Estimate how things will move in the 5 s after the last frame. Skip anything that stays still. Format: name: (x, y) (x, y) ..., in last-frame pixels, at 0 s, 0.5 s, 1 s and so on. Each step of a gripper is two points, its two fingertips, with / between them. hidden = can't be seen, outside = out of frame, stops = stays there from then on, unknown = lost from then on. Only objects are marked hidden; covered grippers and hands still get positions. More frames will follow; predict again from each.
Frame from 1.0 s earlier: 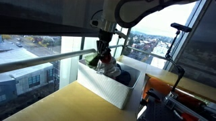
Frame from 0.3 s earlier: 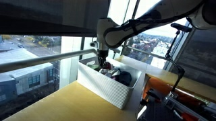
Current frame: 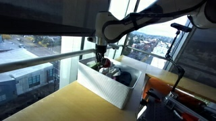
small white cloth: hidden hidden hidden hidden hidden hidden hidden hidden hidden (38, 113) (63, 79)
gripper: (99, 65)/(101, 69) (91, 54)/(96, 61) (75, 66)/(85, 76) (55, 78)/(70, 92) (35, 112)/outside outside outside outside outside (51, 109)/(52, 110) (71, 79)/(71, 80)

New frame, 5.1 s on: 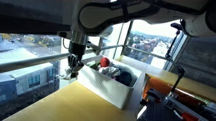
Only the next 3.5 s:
small white cloth: (66, 75) (91, 60) (116, 60) (123, 65) (128, 69) (129, 75) (132, 83) (132, 84)
gripper: (72, 76)/(73, 76) (95, 60)/(95, 60) (120, 62)/(120, 62) (132, 67)/(132, 67) (130, 68)/(132, 70) (126, 62)/(131, 66) (125, 46)/(129, 50) (125, 41)/(130, 45)

